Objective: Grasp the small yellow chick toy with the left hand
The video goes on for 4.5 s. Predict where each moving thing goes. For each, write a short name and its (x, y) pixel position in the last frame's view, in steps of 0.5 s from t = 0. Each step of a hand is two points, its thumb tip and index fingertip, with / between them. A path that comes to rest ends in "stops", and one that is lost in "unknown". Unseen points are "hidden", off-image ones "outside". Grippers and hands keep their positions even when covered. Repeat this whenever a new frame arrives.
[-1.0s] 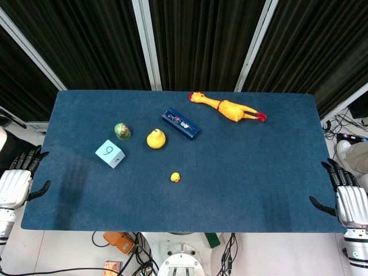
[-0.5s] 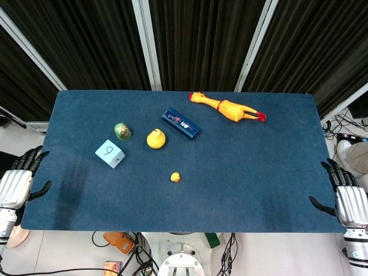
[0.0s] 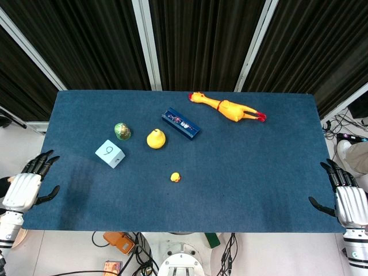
small yellow chick toy: (175, 177) (175, 177) (175, 177) (175, 177) (175, 177) (175, 177) (176, 178) (176, 180) (173, 179) (168, 173)
left robot hand: (59, 186)/(60, 156) (91, 201)/(98, 172) (120, 207)/(130, 181) (139, 205)/(151, 179) (154, 198)/(166, 176) (163, 192)/(173, 173) (169, 188)/(178, 174) (174, 186)/(181, 177) (173, 185)/(178, 176) (167, 179)/(174, 170)

